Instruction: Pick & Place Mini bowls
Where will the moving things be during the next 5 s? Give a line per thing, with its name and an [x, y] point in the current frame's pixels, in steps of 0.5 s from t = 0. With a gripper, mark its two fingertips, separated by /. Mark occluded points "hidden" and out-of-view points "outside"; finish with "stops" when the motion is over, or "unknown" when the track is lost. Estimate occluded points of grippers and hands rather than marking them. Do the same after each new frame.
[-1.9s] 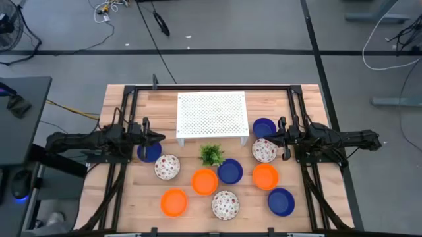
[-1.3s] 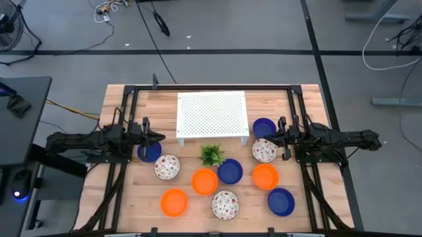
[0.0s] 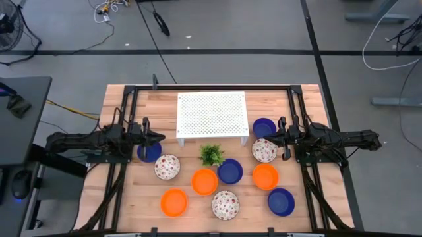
blue bowl: [230, 171] [230, 171] [230, 171] [230, 171] [230, 171] [230, 171] [230, 171] [231, 170] [231, 169] [232, 164] [232, 139]
robot's right gripper: [264, 138]/[263, 137] [264, 138]/[263, 137] [264, 136]/[264, 135] [268, 138]/[268, 137] [242, 144]/[242, 143] [234, 161]/[231, 154] [236, 172]/[232, 165] [242, 182]/[237, 177] [237, 179]/[236, 177] [241, 178]/[241, 178] [238, 141]/[238, 141]

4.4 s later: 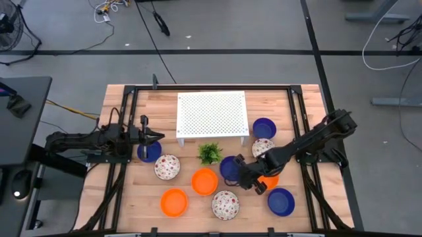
blue bowl: [232, 169] [232, 144] [232, 119] [231, 104] [230, 102] stops
robot's left gripper: [165, 135]/[165, 137] [165, 136]/[165, 137] [165, 135]/[165, 136] [165, 133]/[165, 135] [165, 136]/[165, 137] [162, 132]/[163, 133] [172, 130]/[172, 130] [180, 167]/[179, 169] [159, 181]/[160, 191] [158, 173]/[159, 181] [164, 177]/[164, 181]
robot's right gripper: [240, 179]/[240, 179] [242, 154]/[242, 154] [234, 119]/[234, 119] [234, 118]/[234, 117] [232, 113]/[232, 106] [234, 118]/[234, 110] [237, 158]/[235, 152] [234, 161]/[232, 157] [233, 161]/[231, 156] [235, 167]/[233, 162] [235, 168]/[234, 163]

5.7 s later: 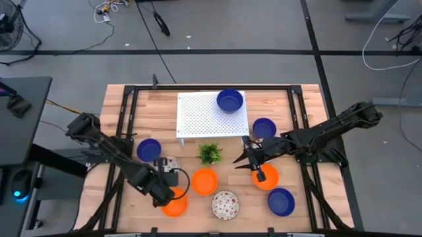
white floral bowl: [167, 169] [179, 129] [188, 103] [194, 99] stops
orange bowl: [266, 176] [266, 176] [266, 176] [266, 176] [266, 176] [266, 176] [266, 176] [265, 176] [265, 176] [260, 172] [241, 166]
robot's left gripper: [168, 182]/[168, 182] [184, 143]/[184, 144] [196, 111]/[196, 112] [196, 112]/[196, 113] [195, 109]/[195, 111] [192, 109]/[193, 118] [188, 130]/[187, 139] [200, 150]/[199, 158] [203, 144]/[204, 152] [203, 144]/[203, 152] [197, 149]/[196, 158]
robot's right gripper: [235, 168]/[234, 163] [235, 168]/[233, 163] [235, 169]/[234, 164] [235, 169]/[233, 164] [235, 169]/[233, 164] [234, 166]/[233, 162] [249, 170]/[248, 166] [262, 188]/[261, 183] [259, 191]/[258, 183] [258, 185]/[258, 184] [244, 180]/[243, 180]

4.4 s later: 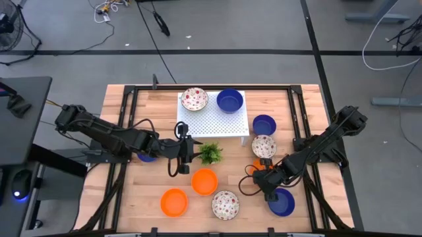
orange bowl: [263, 171] [248, 175] [215, 130] [212, 125] [210, 122] stops
robot's left gripper: [203, 144]/[203, 152] [201, 151]/[200, 159] [185, 144]/[186, 153] stops
robot's right gripper: [259, 185]/[259, 182] [252, 188]/[252, 187] [219, 144]/[219, 144] [214, 135]/[214, 134] [215, 136]/[214, 133] [218, 141]/[215, 133] [256, 164]/[254, 156] [271, 158]/[272, 151] [265, 123]/[268, 117] [265, 115]/[267, 112] [266, 118]/[268, 116]

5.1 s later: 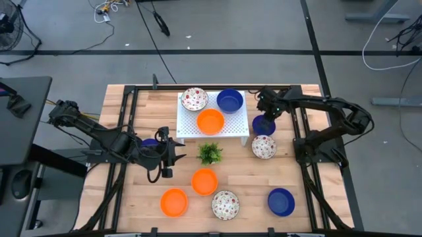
blue bowl: [264, 126] [262, 121] [265, 94] [250, 86] [236, 93] [231, 96] [232, 98] stops
robot's left gripper: [186, 146]/[186, 154] [186, 146]/[186, 154] [186, 146]/[186, 154] [186, 145]/[186, 154] [186, 144]/[187, 152] [186, 145]/[187, 153] [186, 145]/[187, 153] [186, 145]/[187, 153] [187, 145]/[188, 153] [215, 181]/[212, 190] [216, 209]/[212, 216]
robot's right gripper: [266, 118]/[267, 116] [269, 112]/[269, 112] [278, 81]/[278, 81] [252, 83]/[252, 83] [238, 87]/[238, 87] [239, 88]/[240, 88] [239, 90]/[240, 90] [237, 88]/[240, 84] [241, 121]/[241, 115] [247, 173]/[245, 168] [249, 177]/[248, 174]

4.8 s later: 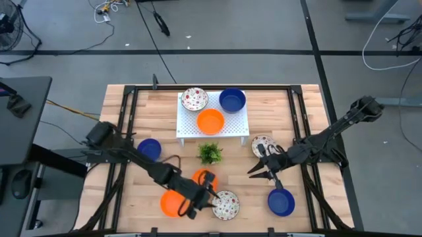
white floral bowl: [226, 205] [226, 205] [227, 205] [227, 202] [233, 202] [223, 175] [205, 117] [198, 94] [197, 95] stops
robot's left gripper: [220, 199]/[216, 207] [214, 207]/[210, 213] [216, 205]/[213, 209] [217, 210]/[216, 211] [223, 212]/[223, 212] [215, 185]/[215, 185] [201, 112]/[201, 112] [192, 105]/[192, 105] [195, 103]/[195, 103] [198, 106]/[198, 106] [196, 107]/[196, 108]

